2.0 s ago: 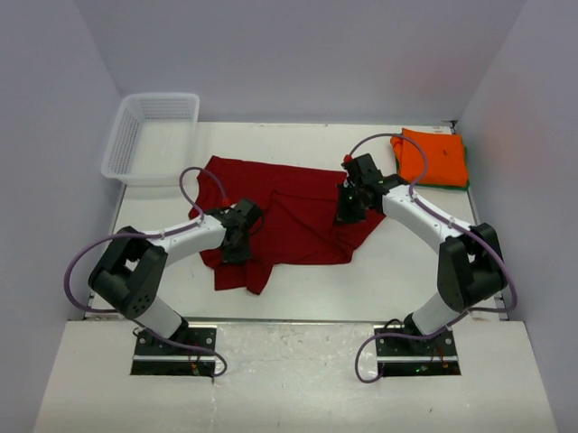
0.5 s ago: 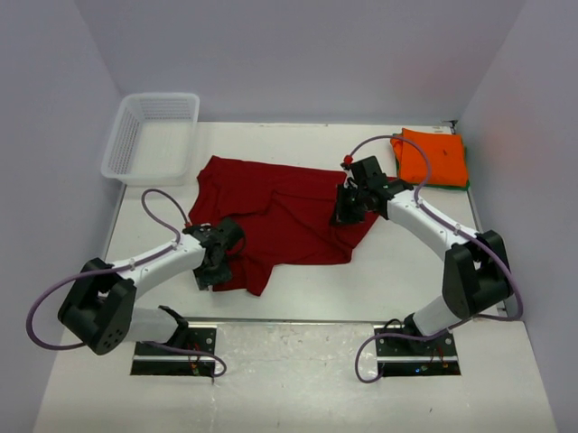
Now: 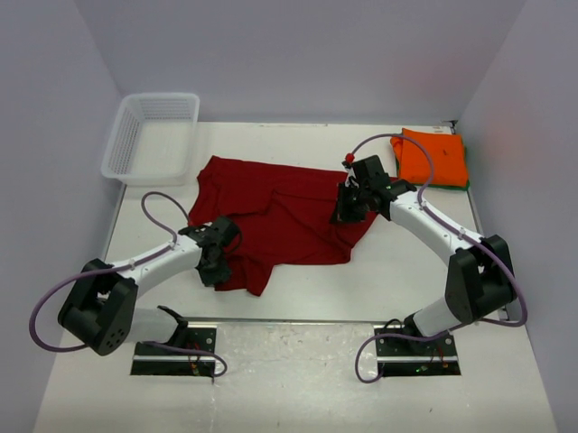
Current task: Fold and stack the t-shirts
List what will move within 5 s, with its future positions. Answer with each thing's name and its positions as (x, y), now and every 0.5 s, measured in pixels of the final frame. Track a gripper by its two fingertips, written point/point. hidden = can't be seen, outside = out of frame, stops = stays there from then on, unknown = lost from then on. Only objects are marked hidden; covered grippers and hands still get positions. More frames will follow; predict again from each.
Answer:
dark red t-shirt: (275, 216) (275, 216) (274, 217) (277, 219) (284, 223) (289, 226) (294, 220) (297, 216) (297, 215) stops
robot's left gripper: (216, 287)/(222, 285) (222, 286)/(222, 286) (225, 277)/(225, 277) (220, 275)/(220, 275) (213, 271)/(213, 271) (213, 257)/(213, 257) (225, 210)/(225, 210) (218, 179)/(218, 179) (216, 172)/(216, 172) (221, 162)/(221, 162) (223, 158)/(223, 158)
robot's right gripper: (330, 221)/(330, 221) (331, 222)/(331, 222) (342, 218)/(342, 218) (368, 233)/(368, 233) (391, 247)/(391, 247) (392, 252)/(392, 252) (390, 245)/(390, 245) (393, 237)/(393, 237) (402, 233)/(402, 233) (399, 228)/(399, 228) (399, 219)/(399, 219)

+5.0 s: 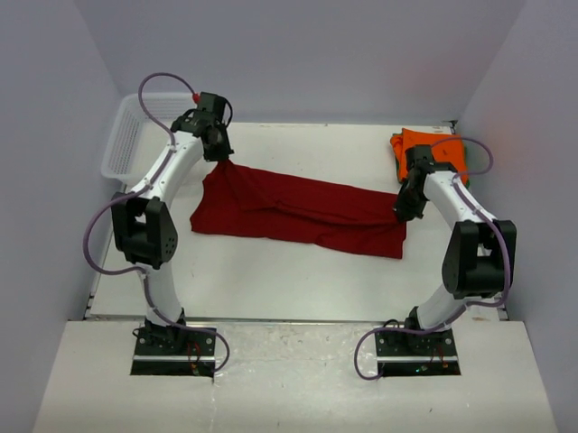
dark red t-shirt: (297, 211) (298, 208) (298, 208) (298, 209) (298, 210) (301, 220) (303, 230) (292, 226) stops
robot's left gripper: (223, 159)/(223, 159) (210, 146)/(236, 142) (225, 196)/(225, 196) (232, 209)/(232, 209) (236, 212)/(236, 212) (233, 194)/(233, 194) (268, 165)/(268, 165) (271, 152)/(271, 152) (250, 127)/(255, 127) (272, 246)/(277, 247) (266, 278)/(273, 279)
robot's right gripper: (399, 220)/(399, 220) (393, 204)/(411, 211) (372, 193)/(372, 193) (341, 207)/(341, 207) (335, 213)/(335, 213) (326, 238)/(326, 238) (296, 255)/(296, 255) (278, 228)/(278, 228) (299, 221)/(312, 218) (329, 275)/(343, 273) (322, 286)/(335, 284)

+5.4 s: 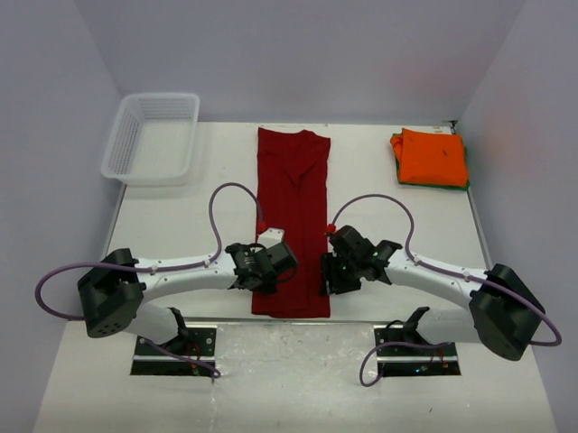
robot's left gripper: (263, 285)/(270, 286) (261, 301)/(269, 303) (262, 306)/(269, 307) (261, 309)/(262, 309) (252, 313)/(252, 313) (249, 316)/(249, 316) (251, 316)/(251, 316) (249, 308)/(270, 311) (277, 280)/(277, 280) (271, 225)/(271, 225) (283, 216)/(283, 216)
robot's right gripper: (320, 294)/(334, 292) (319, 301)/(332, 299) (321, 306)/(326, 305) (325, 306)/(325, 306) (327, 307)/(327, 307) (319, 303)/(332, 301) (311, 260)/(322, 260) (299, 212)/(299, 212) (312, 229)/(312, 229) (325, 188)/(325, 188) (325, 180)/(325, 180)

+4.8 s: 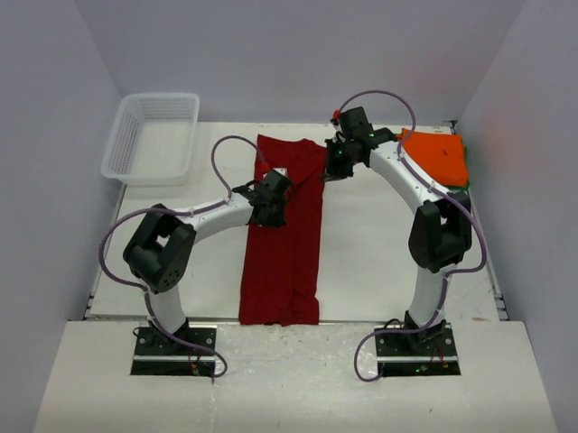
robot's left gripper: (279, 224)/(279, 224) (277, 187)/(280, 187) (282, 170)/(289, 170) (280, 172)/(287, 171) (279, 176)/(285, 175) (284, 175)/(284, 175) (302, 176)/(302, 176) (319, 190)/(321, 190) (310, 178)/(315, 178) (275, 181)/(275, 181) (275, 190)/(275, 190)
robot's right gripper: (321, 179)/(321, 179) (328, 187)/(328, 187) (336, 176)/(336, 176) (340, 176)/(340, 176) (342, 175)/(342, 175) (341, 177)/(341, 177) (341, 178)/(341, 178) (341, 179)/(341, 179) (341, 181)/(341, 181) (342, 181)/(342, 181) (340, 186)/(340, 186)

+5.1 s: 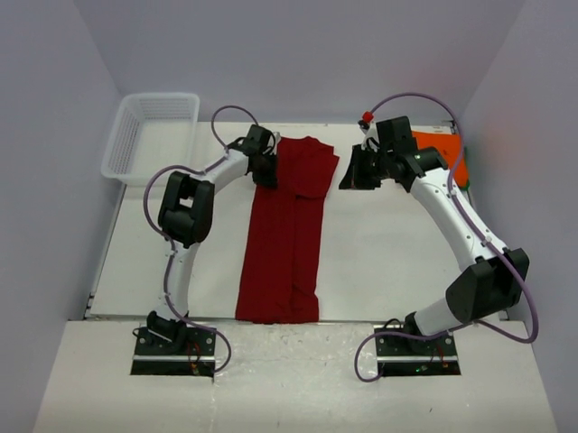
dark red t-shirt: (286, 228) (291, 209) (289, 209) (289, 209) (289, 209) (288, 208) (288, 207) (288, 207) (289, 212) (280, 217) (278, 217)
robot's left gripper: (277, 187)/(277, 187) (287, 169)/(287, 169) (275, 152)/(289, 153) (273, 165)/(275, 165) (280, 177)/(281, 177) (281, 178)/(281, 178) (278, 176)/(279, 176) (278, 176)/(278, 176) (276, 179)/(276, 179) (255, 186)/(277, 185) (243, 183)/(271, 181)
robot's right gripper: (340, 186)/(340, 186) (341, 190)/(341, 190) (321, 250)/(330, 249) (316, 288)/(324, 286) (309, 294)/(318, 293) (306, 297)/(313, 296) (310, 302)/(310, 302) (316, 301)/(316, 301) (325, 307)/(325, 307) (324, 306)/(324, 306) (320, 304)/(329, 304)

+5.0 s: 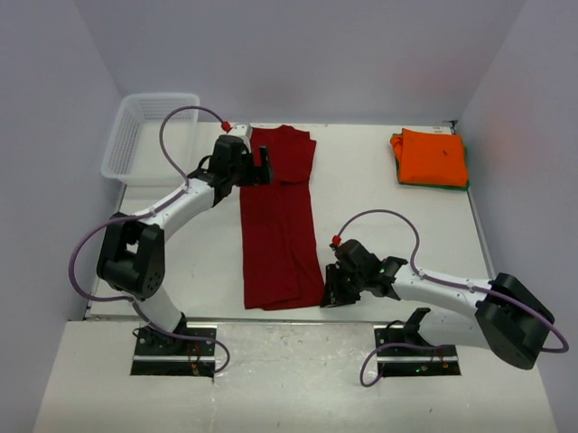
dark red t-shirt: (278, 217) (278, 217) (278, 217) (278, 217) (278, 217) (278, 217) (278, 215) (277, 203) (277, 189) (277, 186) (276, 182)
robot's left gripper: (244, 176)/(272, 175) (233, 247)/(254, 244) (228, 274)/(247, 270) (233, 290)/(255, 285) (243, 300)/(260, 297) (253, 303)/(254, 303) (252, 303)/(252, 303) (262, 269)/(262, 269) (249, 212)/(249, 212) (246, 191)/(246, 191) (249, 188)/(249, 188)
robot's right gripper: (321, 305)/(327, 305) (322, 304)/(334, 303) (317, 300)/(324, 300) (320, 300)/(320, 300) (320, 300)/(320, 300) (320, 300)/(320, 300) (319, 294)/(319, 294) (309, 260)/(309, 260) (306, 205)/(306, 205) (305, 186)/(305, 186) (304, 181)/(304, 181)

